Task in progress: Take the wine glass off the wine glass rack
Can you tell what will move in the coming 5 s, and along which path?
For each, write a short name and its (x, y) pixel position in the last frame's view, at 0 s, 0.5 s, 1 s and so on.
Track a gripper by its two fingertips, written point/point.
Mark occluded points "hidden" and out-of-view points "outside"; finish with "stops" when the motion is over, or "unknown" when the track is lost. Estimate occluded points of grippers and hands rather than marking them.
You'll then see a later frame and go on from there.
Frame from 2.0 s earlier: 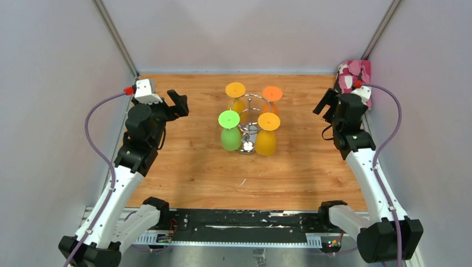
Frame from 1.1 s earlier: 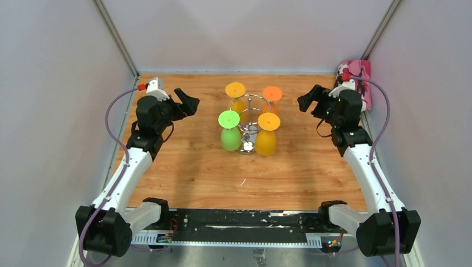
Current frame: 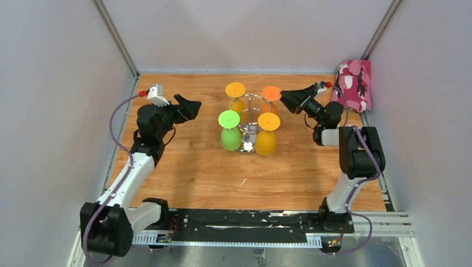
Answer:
robot's right gripper: (282, 91)/(280, 96) (281, 91)/(279, 97) (275, 93)/(275, 97) (273, 95)/(273, 96) (273, 95)/(273, 96) (274, 95)/(275, 96) (275, 94)/(275, 95) (275, 93)/(276, 93) stops

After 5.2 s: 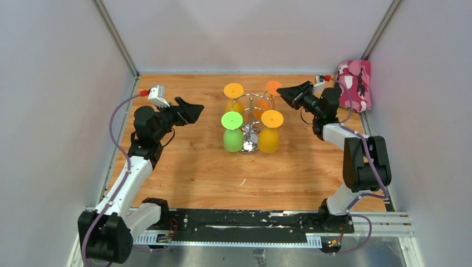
orange wine glass: (267, 101) (273, 96) (273, 96) (274, 95) (276, 93) (303, 73) (289, 77) (265, 85) (245, 93) (240, 98) (217, 108)
robot's left gripper: (187, 107)/(202, 105) (185, 104)/(201, 103) (184, 106)/(200, 104) (182, 106)/(198, 105) (181, 106)/(198, 106) (181, 100)/(197, 99) (182, 89)/(197, 89) (200, 90)/(210, 105) (215, 97)/(215, 122) (218, 100)/(211, 125) (215, 108)/(208, 131)
robot's right gripper: (278, 89)/(278, 91) (279, 89)/(279, 89) (279, 89)/(279, 89) (280, 91)/(280, 91) (283, 85)/(283, 85) (311, 67)/(311, 67) (320, 58)/(320, 58) (300, 84)/(300, 84) (271, 99)/(271, 99) (271, 108)/(271, 108) (248, 113)/(248, 113)

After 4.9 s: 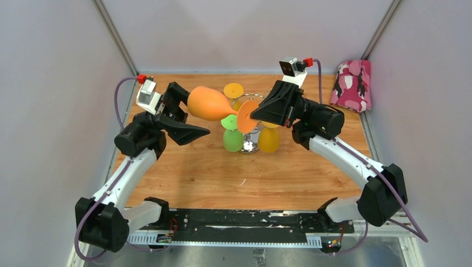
orange wine glass: (219, 108) (204, 113) (188, 95) (170, 73) (164, 68) (174, 92) (171, 105) (181, 94) (182, 96) (181, 98) (180, 99)
robot's left gripper: (215, 106)/(209, 129) (207, 121)/(205, 127) (203, 124)/(203, 126) (185, 105)/(186, 106) (177, 62)/(178, 62) (175, 94)/(176, 94) (177, 107)/(179, 107) (186, 89)/(187, 89) (187, 96)/(188, 96) (186, 97)/(188, 97) (186, 100)/(190, 100)
robot's right gripper: (249, 113)/(249, 113) (241, 111)/(241, 111) (238, 107)/(229, 105) (241, 114)/(229, 109) (272, 117)/(271, 103) (282, 111)/(293, 106) (280, 111)/(293, 107) (277, 109)/(290, 105) (273, 108)/(287, 104) stops

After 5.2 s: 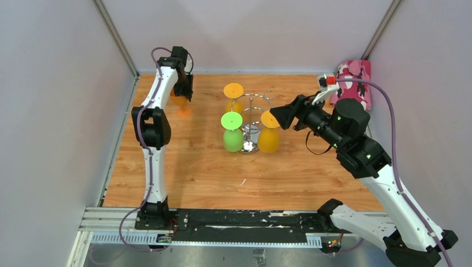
robot's left gripper: (185, 100)/(190, 100) (176, 90)/(185, 89) (176, 76)/(186, 76) (213, 74)/(217, 71) (217, 83)/(220, 80) (225, 90)/(228, 87) (229, 86)/(231, 84) (232, 87)/(233, 86) (232, 90)/(234, 89) (233, 89)/(233, 89) (226, 87)/(227, 86)

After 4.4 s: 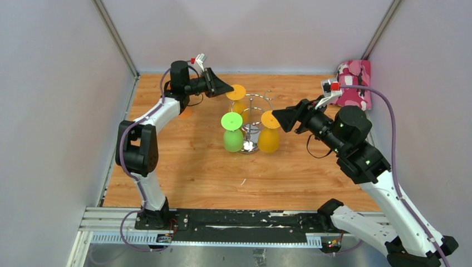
yellow wine glass: (238, 104) (232, 100) (225, 93) (221, 82) (221, 59) (221, 57) (225, 87) (227, 94) (229, 96) stops
robot's left gripper: (233, 90)/(233, 89) (228, 88)/(229, 87) (224, 84)/(224, 83) (219, 67)/(220, 67) (209, 43)/(209, 43) (197, 49)/(197, 49) (196, 86)/(195, 87) (198, 91)/(197, 92) (201, 95)/(200, 96) stops
robot's right gripper: (274, 110)/(286, 107) (275, 110)/(288, 107) (275, 110)/(288, 107) (274, 110)/(287, 108) (273, 113)/(286, 109) (276, 105)/(288, 100) (262, 107)/(265, 94) (262, 108)/(260, 94) (261, 99)/(257, 86) (257, 97)/(252, 87) (254, 103)/(251, 93)

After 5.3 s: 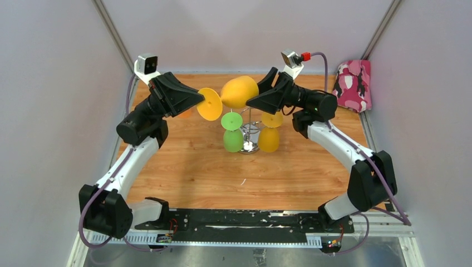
yellow wine glass: (231, 96) (237, 91) (242, 89) (248, 91) (269, 83) (306, 67) (317, 87) (317, 96) (317, 100) stops
robot's left gripper: (204, 94)/(204, 95) (204, 91)/(204, 91) (212, 82)/(202, 84) (211, 78)/(197, 84) (199, 70)/(199, 70) (184, 82)/(184, 82) (173, 93)/(173, 93) (171, 97)/(171, 97) stops
robot's right gripper: (246, 101)/(241, 94) (240, 102)/(236, 98) (240, 99)/(240, 99) (241, 107)/(241, 106) (262, 90)/(262, 90) (301, 73)/(302, 73) (313, 90)/(313, 90) (313, 101)/(314, 101) (312, 104)/(312, 104) (310, 104)/(313, 104) (307, 100)/(316, 99)

